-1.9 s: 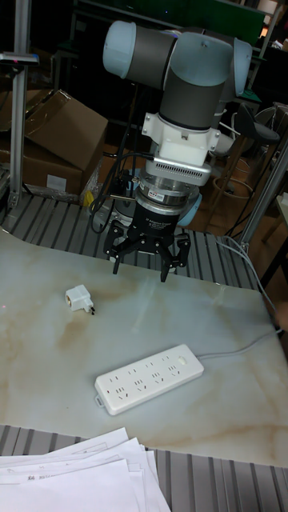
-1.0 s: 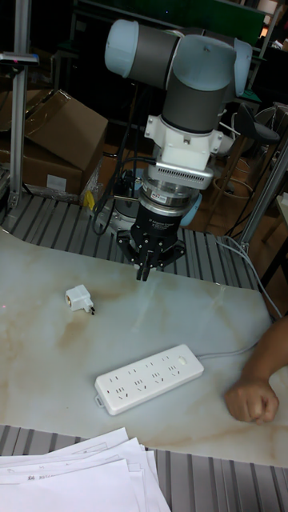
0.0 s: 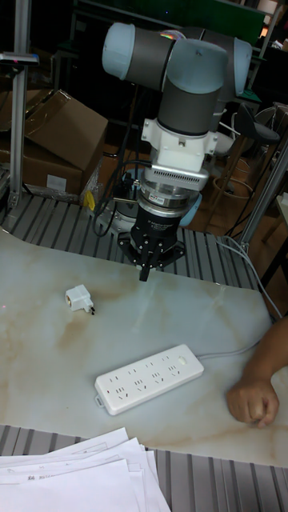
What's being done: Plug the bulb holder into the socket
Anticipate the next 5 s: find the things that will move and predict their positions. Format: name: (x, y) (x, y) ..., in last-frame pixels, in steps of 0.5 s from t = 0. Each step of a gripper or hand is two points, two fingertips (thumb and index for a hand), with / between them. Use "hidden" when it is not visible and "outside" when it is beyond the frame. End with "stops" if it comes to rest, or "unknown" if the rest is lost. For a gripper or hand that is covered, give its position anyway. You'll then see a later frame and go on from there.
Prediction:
black two-finger gripper: (141, 280)/(145, 281) (135, 286)/(139, 287) (131, 294)/(135, 294) (124, 293)/(128, 294) (120, 292)/(123, 292) (117, 290)/(120, 290) (117, 285)/(121, 286) (110, 289)/(114, 290) (89, 287)/(93, 288) (82, 286)/(87, 286) (79, 285)/(89, 286)
hand on the left: (261, 426)/(267, 416) (261, 427)/(266, 416) (261, 427)/(266, 416) (261, 427)/(266, 416) (260, 427)/(266, 416) (260, 427)/(266, 416) (260, 427)/(266, 416) (260, 427)/(266, 416) (260, 427)/(266, 416) (169, 358)/(158, 345) (115, 319)/(102, 304)

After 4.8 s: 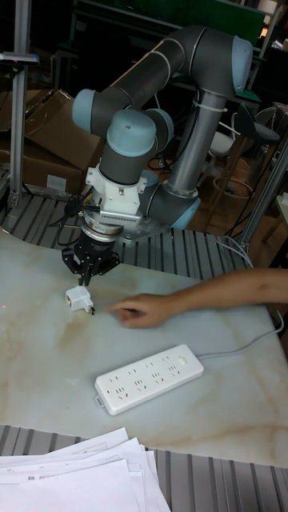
white bulb holder: (79, 299) (78, 295) (82, 294) (110, 306) (138, 318) (138, 317) (141, 307) (132, 304) (122, 306) stops
white power strip: (148, 379) (148, 379) (148, 379) (148, 379) (148, 379) (148, 379) (148, 379) (148, 379) (148, 379) (148, 379) (160, 379)
black two-finger gripper: (80, 285)/(86, 286) (76, 285)/(93, 285) (75, 285)/(99, 286) (80, 288)/(106, 288) (86, 292)/(112, 290) (92, 295)/(119, 293) (102, 296)/(128, 294) (109, 294)/(136, 292) (114, 292)/(140, 290) (114, 293)/(140, 291) (111, 295)/(137, 293)
hand on the left: (123, 324)/(105, 309) (103, 311)/(97, 296) (92, 300)/(94, 288) (118, 305)/(114, 297) (145, 310)/(133, 306) (148, 313)/(136, 304) (150, 312)/(138, 296) (146, 315)/(138, 304) (138, 314)/(130, 303) (157, 332)/(132, 305) (211, 381)/(173, 347)

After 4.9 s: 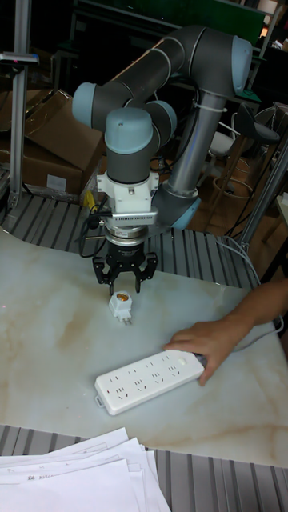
white power strip: (148, 379) (205, 381) (250, 382) (245, 374) (243, 372) (244, 370) (242, 363) (230, 354) (210, 345) (210, 347) (210, 349)
black two-finger gripper: (111, 295)/(138, 292) (110, 297)/(137, 295) (110, 299)/(136, 298) (109, 300)/(135, 299) (108, 300)/(133, 299) (106, 298)/(131, 297) (108, 295)/(133, 295) (108, 295)/(133, 296) (108, 297)/(132, 299) (109, 298)/(133, 300) (111, 299)/(133, 301)
hand on the left: (202, 384)/(163, 348) (248, 366)/(214, 344) (285, 352)/(253, 341) (283, 354)/(249, 344) (282, 355)/(247, 345) (274, 347)/(243, 343) (256, 327)/(232, 336) (231, 313)/(213, 329) (203, 304)/(187, 321) (204, 306)/(187, 323) (204, 307)/(188, 325)
hand on the right: outside outside (266, 377)/(256, 401) (260, 372)/(248, 395) (259, 371)/(247, 393) (261, 374)/(242, 396) (262, 380)/(226, 399) (251, 380)/(220, 393) (234, 376)/(220, 380) (232, 380)/(214, 384) (231, 385)/(208, 389)

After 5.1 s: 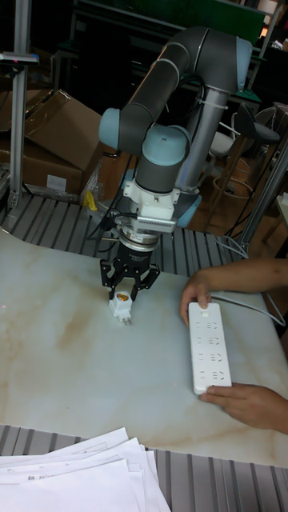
white bulb holder: (121, 307) (122, 307) (122, 306) (122, 306) (122, 306) (122, 307) (122, 306) (127, 304) (132, 302) (140, 302) (149, 303)
white power strip: (210, 349) (210, 348) (209, 348) (208, 348) (207, 347) (207, 348) (206, 348) (204, 348) (201, 347) (198, 344) (195, 339)
black two-finger gripper: (111, 299)/(133, 301) (112, 301)/(134, 302) (112, 302)/(134, 302) (112, 303)/(133, 302) (111, 303)/(133, 301) (111, 303)/(132, 301) (112, 303)/(132, 299) (118, 302)/(135, 296) (124, 301)/(138, 292) (133, 303)/(144, 292) (144, 306)/(150, 295)
hand on the left: (204, 307)/(188, 325) (204, 307)/(188, 325) (205, 308)/(187, 324) (211, 309)/(184, 319) (216, 311)/(181, 315) (217, 313)/(179, 313) (216, 313)/(179, 312) (210, 310)/(178, 309) (204, 307)/(178, 306) (201, 303)/(177, 301) (201, 299)/(178, 297)
hand on the right: (231, 385)/(208, 389) (231, 384)/(208, 389) (231, 384)/(208, 389) (231, 383)/(208, 389) (231, 382)/(208, 389) (231, 382)/(208, 390) (231, 382)/(209, 390) (231, 379)/(212, 390) (230, 376)/(214, 390) (226, 370)/(212, 387) (219, 362)/(207, 382)

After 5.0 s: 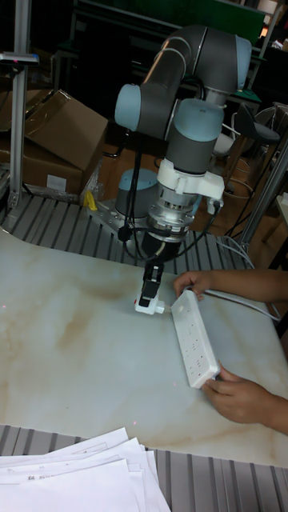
white bulb holder: (149, 303) (155, 307) (162, 310) (160, 314) (164, 321) (170, 329) (171, 335) (172, 340) (173, 345) stops
black two-finger gripper: (144, 306)/(150, 295) (151, 310)/(156, 298) (158, 314)/(161, 302) (158, 318)/(160, 306) (162, 326)/(164, 313) (167, 334)/(169, 321) (169, 340)/(170, 327) (170, 345)/(171, 332) (171, 350)/(172, 336) (171, 353)/(173, 339) (170, 353)/(172, 339)
hand on the left: (201, 299)/(178, 297) (201, 300)/(178, 296) (201, 301)/(178, 296) (201, 301)/(178, 296) (200, 301)/(178, 296) (199, 302)/(178, 296) (195, 301)/(174, 297) stops
hand on the right: (219, 362)/(207, 382) (219, 365)/(207, 382) (220, 369)/(207, 382) (220, 369)/(207, 382) (220, 370)/(208, 382) (220, 371)/(209, 382) (223, 371)/(215, 381) (225, 371)/(217, 380) stops

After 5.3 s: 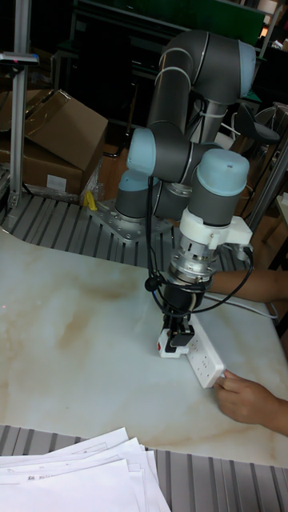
white bulb holder: (172, 346) (173, 346) (175, 346) (177, 346) (177, 346) (182, 350) (184, 348) (185, 347) (187, 346) stops
white power strip: (196, 341) (196, 340) (196, 341) (196, 341) (196, 342) (202, 344) (204, 344) (205, 343) stops
black two-finger gripper: (170, 352)/(172, 338) (171, 352)/(173, 338) (174, 352)/(176, 338) (176, 352)/(177, 338) (176, 352)/(178, 338) (181, 356)/(183, 342) (182, 355)/(184, 341) (183, 353)/(186, 339) (184, 352)/(187, 338) stops
hand on the left: (193, 301)/(172, 297) (193, 301)/(172, 297) (193, 301)/(172, 297) (194, 302)/(172, 297) (194, 302)/(172, 297) (199, 303)/(177, 298) (202, 303)/(179, 298) (204, 302)/(181, 298) (206, 302)/(183, 298) stops
hand on the right: (225, 371)/(217, 380) (225, 371)/(217, 379) (225, 371)/(217, 380) (225, 372)/(217, 381) (225, 373)/(216, 382) (230, 378)/(222, 384) (230, 379)/(221, 384) stops

